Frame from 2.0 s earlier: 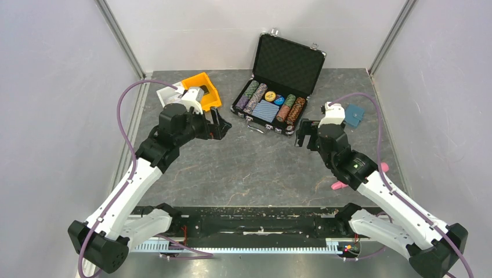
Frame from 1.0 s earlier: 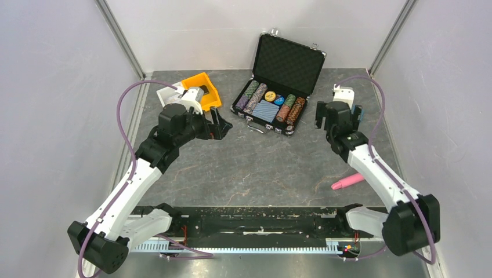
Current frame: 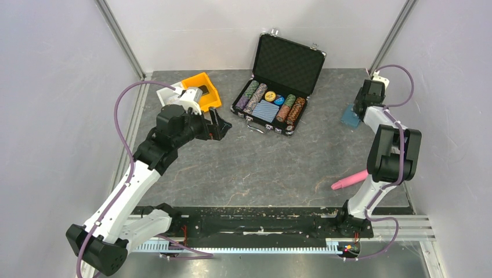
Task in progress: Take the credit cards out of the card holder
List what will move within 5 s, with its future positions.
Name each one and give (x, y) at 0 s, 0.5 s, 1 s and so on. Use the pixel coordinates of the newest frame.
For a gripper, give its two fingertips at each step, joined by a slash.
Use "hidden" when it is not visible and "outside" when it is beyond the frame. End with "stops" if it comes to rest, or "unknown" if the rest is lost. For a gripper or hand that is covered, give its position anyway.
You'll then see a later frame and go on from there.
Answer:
blue card holder: (353, 116) (353, 117) (353, 117) (353, 118) (353, 118) (353, 119) (354, 119) (352, 123) (341, 136) (316, 155) (281, 171)
robot's left gripper: (212, 122)/(230, 124) (212, 122)/(230, 124) (212, 122)/(231, 124) (212, 122)/(231, 124) (212, 122)/(230, 124) (211, 122)/(230, 124) (211, 122)/(230, 124) (211, 122)/(230, 125) (213, 123)/(231, 126) (213, 127)/(231, 130) (220, 153)/(236, 152)
robot's right gripper: (360, 108)/(370, 112) (357, 112)/(363, 114) (357, 114)/(361, 116) (360, 117)/(360, 117) (356, 118)/(361, 119) (356, 111)/(363, 113) (357, 115)/(361, 116) (360, 118)/(360, 119) (347, 134)/(347, 134) (318, 151)/(319, 151) (285, 163)/(285, 163)

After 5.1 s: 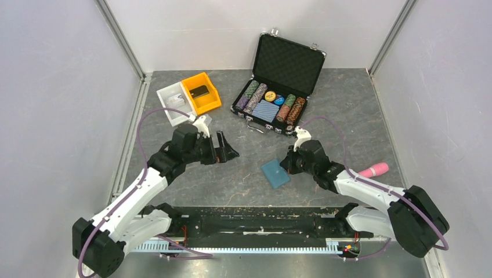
blue card holder: (275, 174) (269, 177) (262, 177) (262, 179) (262, 178) (262, 179) (263, 179) (263, 180) (259, 182) (262, 184) (263, 185)
robot's left gripper: (222, 156)/(238, 154) (230, 167)/(245, 164) (239, 171)/(255, 169) (245, 172)/(259, 170) (248, 172)/(258, 171) (247, 173)/(259, 171) (249, 174)/(261, 172) (250, 173)/(262, 172) (256, 173)/(258, 172) stops
robot's right gripper: (281, 163)/(281, 163) (278, 166)/(278, 166) (270, 165)/(270, 165) (266, 169)/(266, 169) (268, 168)/(268, 168) (269, 168)/(269, 168) (270, 169)/(270, 169) (270, 170)/(270, 170) (274, 170)/(274, 170) (278, 163)/(283, 161) (270, 176)/(275, 175)

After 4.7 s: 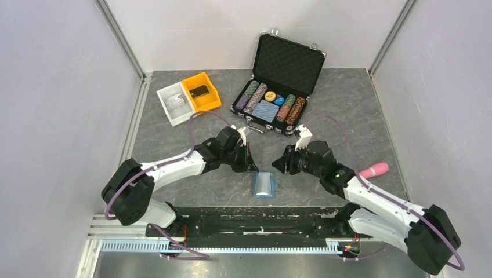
blue card holder: (264, 184) (262, 186) (258, 187) (253, 187) (252, 188) (253, 189) (252, 188) (255, 186) (258, 185) stops
robot's left gripper: (258, 171)/(258, 171) (254, 172)/(254, 172) (246, 172)/(246, 172) (238, 176)/(241, 176) (237, 178)/(240, 178) (237, 181)/(239, 181) (237, 183)/(239, 183) (241, 182)/(245, 182) (246, 180)/(246, 180) stops
robot's right gripper: (273, 164)/(277, 162) (269, 179)/(273, 178) (271, 186)/(275, 185) (271, 189)/(275, 188) (271, 188)/(276, 187) (269, 187)/(273, 187) (270, 185)/(270, 185) (269, 176)/(269, 176) (272, 171)/(276, 170) (257, 176)/(263, 173) (254, 185)/(260, 183)

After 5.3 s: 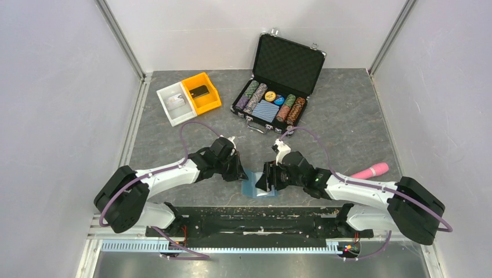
robot's left gripper: (247, 179)/(247, 179) (246, 179)/(246, 179) (245, 180)/(245, 180) (245, 180)/(245, 180) (245, 181)/(245, 181) (244, 181)/(244, 181) (237, 182)/(242, 182) (232, 174)/(244, 172) (233, 175)/(245, 173) (236, 178)/(248, 176) (239, 180)/(251, 178)

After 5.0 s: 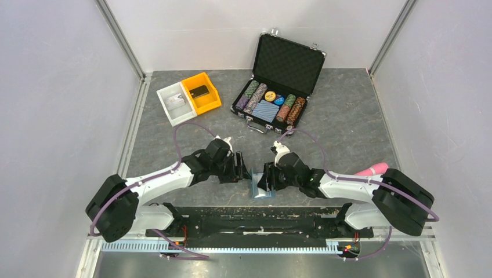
robot's left gripper: (239, 180)/(251, 178) (235, 183)/(242, 182) (244, 185)/(248, 184) (248, 187)/(252, 186) (247, 189)/(253, 187) (234, 184)/(242, 180) (235, 181)/(246, 177) (244, 179)/(249, 177) (248, 179)/(248, 179) (247, 182)/(247, 182) (244, 183)/(251, 180)
robot's right gripper: (258, 185)/(267, 182) (260, 185)/(266, 184) (259, 185)/(265, 184) (256, 185)/(261, 185) (251, 184)/(256, 183) (246, 187)/(251, 186) (248, 188)/(253, 187) (249, 188)/(255, 186) (252, 185)/(259, 182) (254, 184)/(258, 183) (255, 191)/(260, 189)

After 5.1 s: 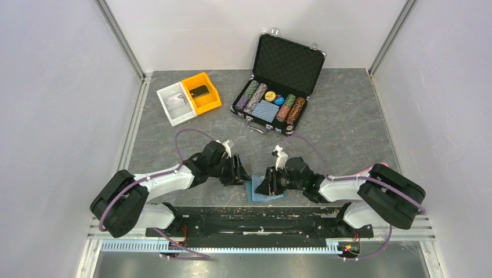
robot's right gripper: (255, 191)/(259, 190) (255, 191)/(259, 190) (257, 190)/(261, 188) (265, 183)/(271, 181) (268, 182)/(274, 181) (269, 183)/(275, 181) (265, 183)/(269, 182) (258, 183)/(262, 182) (263, 183)/(263, 183) (260, 185)/(263, 184) (255, 194)/(259, 193)

